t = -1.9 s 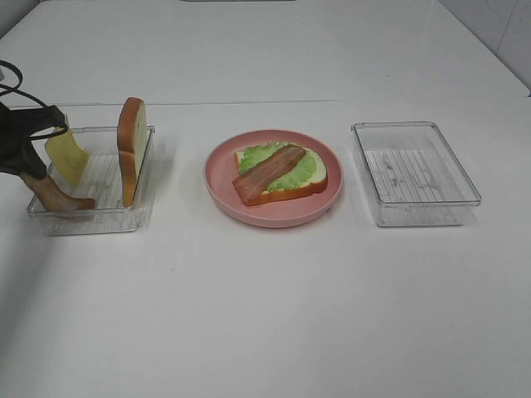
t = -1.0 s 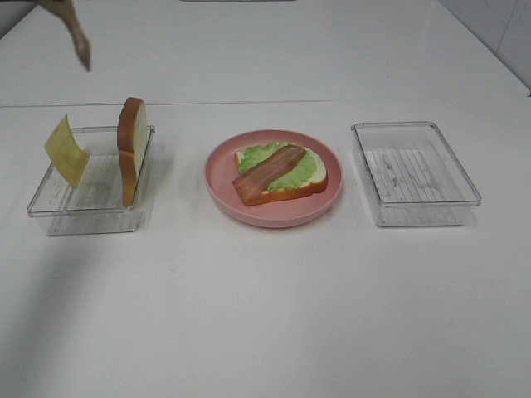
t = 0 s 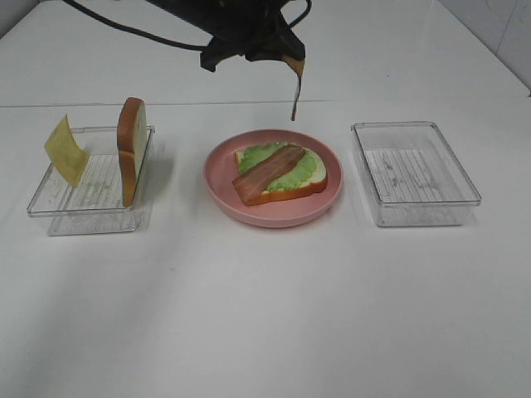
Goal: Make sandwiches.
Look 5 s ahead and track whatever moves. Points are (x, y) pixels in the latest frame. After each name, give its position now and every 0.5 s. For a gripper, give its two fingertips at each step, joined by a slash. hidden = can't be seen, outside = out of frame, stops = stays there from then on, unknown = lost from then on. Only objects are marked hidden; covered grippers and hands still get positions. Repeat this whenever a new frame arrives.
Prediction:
brown bacon strip: (297, 83) (303, 131) (292, 152) (277, 159) (270, 163) stops
black robot gripper: (297, 62)/(304, 57) (292, 122)/(298, 118) (272, 149)/(278, 146) (251, 157)/(257, 154) (230, 156)/(266, 155) (200, 114)/(269, 118) (168, 37)/(246, 48) outside (0, 76)/(70, 73) (0, 90)/(63, 85) (7, 123)/(81, 118)

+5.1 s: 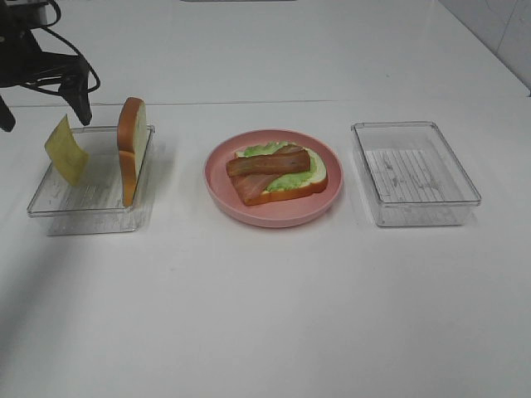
yellow cheese slice: (66, 152) (66, 152) (66, 152) (67, 152) (63, 128) (97, 72) (197, 15) (293, 70) (309, 139) (285, 157) (280, 161)
black robot gripper: (9, 131)/(86, 125) (22, 143)/(95, 137) (26, 157)/(93, 151) (47, 156)/(73, 153) (51, 130)/(57, 128) (85, 73)/(93, 72) (186, 13)/(193, 11) (285, 75)/(293, 71) (303, 143)/(310, 138) (267, 163)/(274, 160) (246, 130)/(309, 116)

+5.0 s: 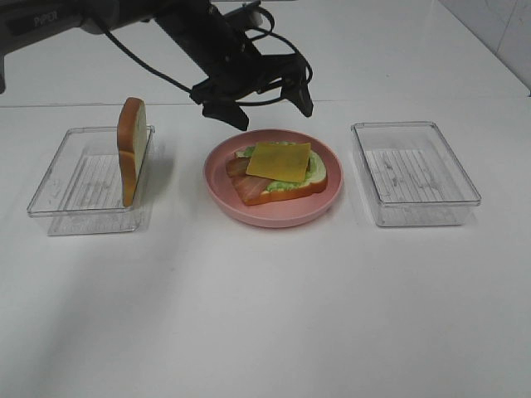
white bread slice: (132, 150) (132, 150) (132, 150) (132, 150) (132, 150) (130, 145) (127, 132) (129, 95) (162, 39) (249, 74) (279, 122)
black robot gripper: (246, 130)/(309, 116) (194, 62)/(267, 60) (138, 13)/(221, 18) (100, 69)/(181, 77) (98, 109)/(176, 116) (101, 130)/(165, 135) (109, 121)/(146, 125) (119, 85)/(140, 87) (151, 27)/(172, 24) (237, 66)/(255, 59) (268, 117)/(284, 109)

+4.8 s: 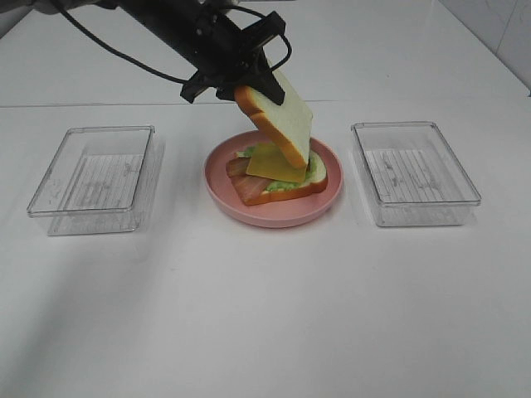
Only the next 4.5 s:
white bread slice: (276, 116) (281, 131) (281, 146) (273, 155) stops
black robot gripper: (265, 112)/(281, 104) (269, 126)/(286, 117) (262, 141)/(287, 129) (222, 146)/(283, 127) (193, 97)/(261, 85) (68, 95)/(153, 103) (0, 156)/(2, 156) outside outside outside

